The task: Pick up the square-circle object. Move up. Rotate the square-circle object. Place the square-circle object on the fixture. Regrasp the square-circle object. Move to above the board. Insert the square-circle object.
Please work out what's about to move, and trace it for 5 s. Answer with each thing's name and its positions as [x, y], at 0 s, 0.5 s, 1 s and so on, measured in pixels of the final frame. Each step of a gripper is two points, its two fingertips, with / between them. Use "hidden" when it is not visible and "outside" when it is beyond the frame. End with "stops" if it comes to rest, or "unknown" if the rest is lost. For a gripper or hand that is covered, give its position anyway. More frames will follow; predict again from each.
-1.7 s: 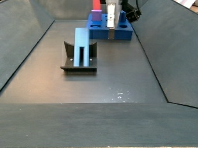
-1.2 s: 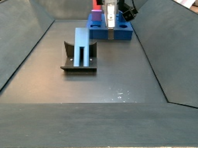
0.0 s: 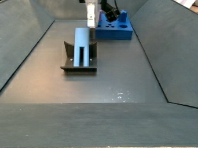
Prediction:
light blue two-pronged square-circle piece: [82, 46] [84, 44] [86, 41] [98, 30] [119, 12] [128, 13] [127, 16] [127, 17] stops
gripper: [93, 38]/[92, 28] [86, 38]/[83, 29] [83, 35]/[82, 31] [97, 22]/[97, 15] [117, 4]/outside [127, 1]/outside [127, 0]/outside outside outside outside outside

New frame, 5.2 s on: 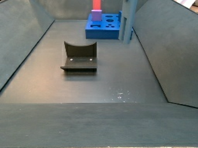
light blue two-pronged square-circle piece: [128, 18] [127, 25] [126, 32] [124, 41] [124, 44] [124, 46] stops
gripper: outside outside [134, 15]/[122, 15] [130, 32]/[119, 32] [130, 32]/[119, 32] [130, 32]/[119, 32] [138, 24]/[113, 24] [141, 13]/[115, 14] [138, 12]/[118, 15] [135, 11]/[121, 17] [131, 10]/[126, 18]

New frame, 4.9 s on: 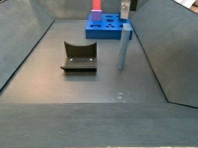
light blue two-pronged square-circle piece: [124, 46] [124, 46] [124, 46] [124, 46] [124, 46] [124, 46] [124, 46] [124, 46] [125, 40] [129, 26] [133, 12]
gripper: [132, 11]/[125, 17] [127, 10]/[130, 18] [123, 10]/[135, 18] [120, 10]/[139, 17] [117, 11]/[141, 17] [115, 12]/[142, 15] [115, 13]/[142, 14] [115, 26]/[139, 26] [120, 35]/[131, 35] [124, 17]/[135, 18] outside

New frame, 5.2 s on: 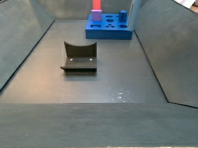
light blue two-pronged square-circle piece: [135, 6] hidden hidden hidden hidden [108, 0] [108, 0] [112, 0] [118, 0] [120, 0] [122, 2]

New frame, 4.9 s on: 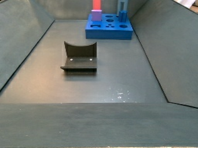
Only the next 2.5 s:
light blue two-pronged square-circle piece: [123, 2] [121, 2] [123, 2] [122, 3] [121, 7] [120, 10]
gripper: outside outside outside outside outside/[127, 1] [124, 3]/[126, 5]

